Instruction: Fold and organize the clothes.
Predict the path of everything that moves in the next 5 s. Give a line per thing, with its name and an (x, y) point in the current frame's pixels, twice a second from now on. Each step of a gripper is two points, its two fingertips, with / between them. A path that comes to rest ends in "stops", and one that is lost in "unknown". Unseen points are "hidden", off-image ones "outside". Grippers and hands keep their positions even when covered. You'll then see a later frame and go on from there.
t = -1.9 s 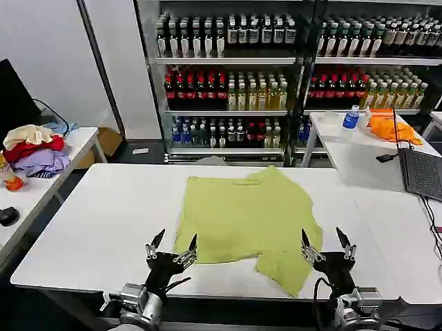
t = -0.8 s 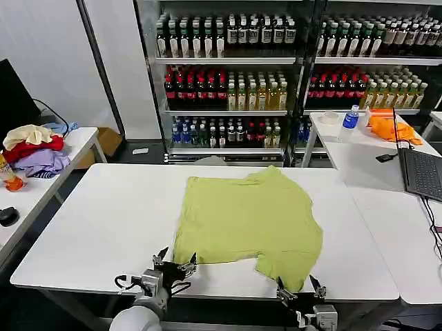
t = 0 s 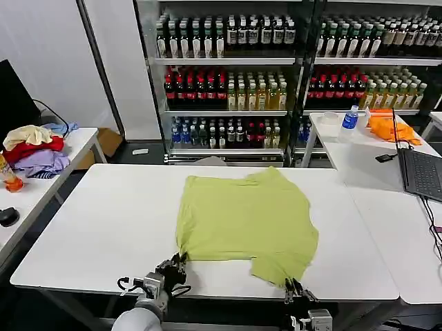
green t-shirt: (249, 222) (248, 223) (247, 224) (246, 221) (244, 217) (243, 213) stops
robot's left gripper: (183, 256)/(184, 257) (184, 256)/(185, 257) (182, 255)/(183, 255) (178, 245)/(178, 246) (181, 238)/(182, 238) (186, 224)/(187, 224) (189, 219)/(191, 220) (178, 216)/(199, 221) (174, 220)/(195, 224) (184, 224)/(185, 224) (184, 226)/(184, 226)
robot's right gripper: (290, 279)/(290, 279) (291, 275)/(291, 275) (297, 267)/(297, 267) (307, 250)/(307, 250) (302, 228)/(302, 228) (296, 204)/(296, 204) (286, 196)/(286, 196) (273, 203)/(294, 195) (286, 213)/(309, 207) (306, 235)/(312, 234) (305, 243)/(305, 243)

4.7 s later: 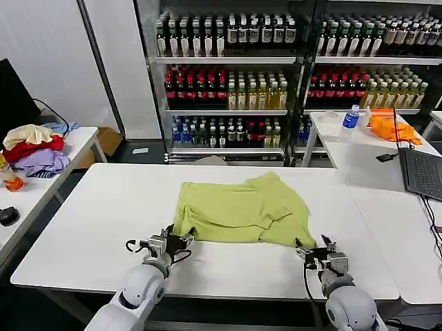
green t-shirt: (243, 211) (244, 214) (246, 219) (247, 236) (247, 241) stops
robot's left gripper: (185, 226)/(185, 226) (183, 227)/(184, 227) (181, 232)/(182, 232) (169, 247)/(192, 252) (157, 248)/(181, 253) (157, 223)/(180, 227) (166, 205)/(187, 207) (174, 199)/(194, 201) (186, 204)/(188, 204) (187, 207)/(188, 207) (184, 207)/(185, 207)
robot's right gripper: (307, 240)/(307, 240) (305, 245)/(305, 245) (307, 254)/(307, 254) (301, 271)/(326, 267) (310, 254)/(336, 250) (294, 219)/(317, 215) (282, 201)/(303, 198) (272, 193)/(291, 191) (278, 195)/(278, 195) (277, 194)/(277, 194) (280, 190)/(280, 190)

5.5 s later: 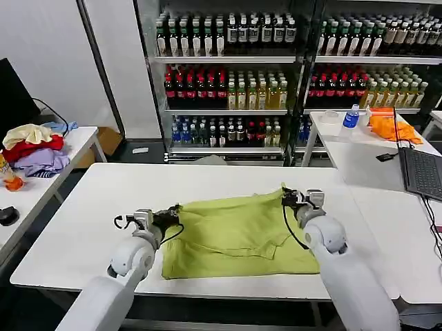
green t-shirt: (244, 237) (245, 242) (245, 246) (245, 251) stops
robot's left gripper: (178, 204)/(179, 204) (178, 215)/(179, 215) (175, 230)/(176, 230) (174, 240)/(175, 241) (167, 239)/(189, 245) (163, 236)/(186, 241) (163, 236)/(186, 240) (163, 238)/(186, 242) (164, 238)/(187, 242) (166, 237)/(189, 241) (167, 234)/(189, 238)
robot's right gripper: (286, 190)/(286, 190) (302, 204)/(302, 204) (314, 226)/(314, 226) (316, 243)/(316, 243) (297, 240)/(322, 238) (265, 239)/(288, 236) (270, 244)/(270, 244) (271, 245)/(271, 245) (286, 240)/(286, 240) (305, 239)/(305, 239) (293, 245)/(318, 240)

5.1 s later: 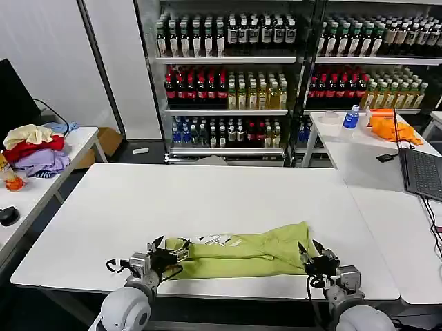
green t-shirt: (247, 253) (247, 253) (247, 253) (242, 253) (194, 247) (163, 241) (175, 240) (187, 241) stops
robot's left gripper: (166, 235)/(189, 238) (166, 245)/(189, 246) (178, 255)/(178, 255) (174, 254)/(175, 254) (139, 242)/(140, 242) (91, 218)/(92, 218) (145, 208)/(145, 207) (180, 222)/(197, 214) (198, 225)/(215, 220) (163, 229)/(182, 223) (150, 235)/(170, 229)
robot's right gripper: (294, 245)/(319, 240) (299, 244)/(325, 240) (301, 245)/(327, 242) (303, 242)/(329, 238) (302, 236)/(329, 232) (303, 231)/(329, 228) (303, 231)/(329, 227) (301, 230)/(327, 226) (299, 228)/(325, 224) (298, 228)/(324, 224) (301, 227)/(328, 223)

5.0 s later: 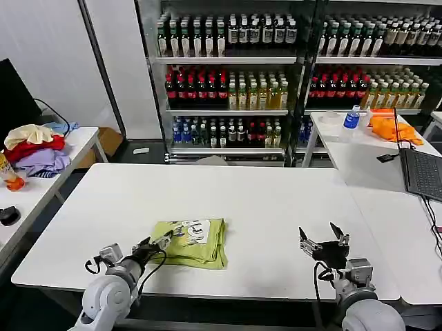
green t-shirt: (189, 243) (194, 242) (159, 230) (113, 216) (90, 214) (119, 219) (137, 214) (106, 213) (96, 213) (154, 214) (177, 218)
robot's left gripper: (150, 235)/(170, 229) (169, 236)/(169, 236) (168, 232)/(168, 232) (112, 205)/(113, 205) (81, 190)/(81, 190) (127, 213)/(127, 213) (124, 196)/(125, 196) (49, 199)/(50, 199) (89, 198)/(89, 198) (171, 209)/(171, 209) (194, 203)/(210, 219)
robot's right gripper: (301, 227)/(328, 223) (303, 227)/(329, 223) (305, 228)/(332, 224) (304, 223)/(331, 219) (304, 219)/(331, 216) (308, 223)/(336, 220) (308, 224)/(335, 221) (314, 224)/(341, 222) (321, 225)/(349, 223) (322, 226)/(349, 224) (318, 225)/(344, 223)

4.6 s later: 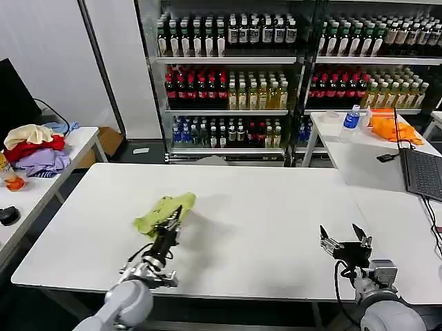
green t-shirt: (164, 214) (180, 219) (187, 224) (189, 226) (189, 226) (189, 226) (208, 220) (228, 213) (238, 209) stops
robot's left gripper: (180, 209)/(181, 211) (200, 202)/(219, 217) (208, 200)/(230, 205) (162, 198)/(184, 199) (145, 201)/(167, 199) (142, 203)/(164, 201) (140, 204)/(163, 202) (145, 206)/(167, 204) (148, 208)/(170, 206) stops
robot's right gripper: (323, 226)/(350, 224) (315, 224)/(342, 223) (288, 222)/(312, 221) (238, 215)/(258, 217) (223, 212)/(223, 212) (222, 215)/(222, 215) (236, 211)/(236, 211) (260, 195)/(260, 195) (259, 186)/(279, 185) (289, 191)/(313, 189) (310, 204)/(337, 202)

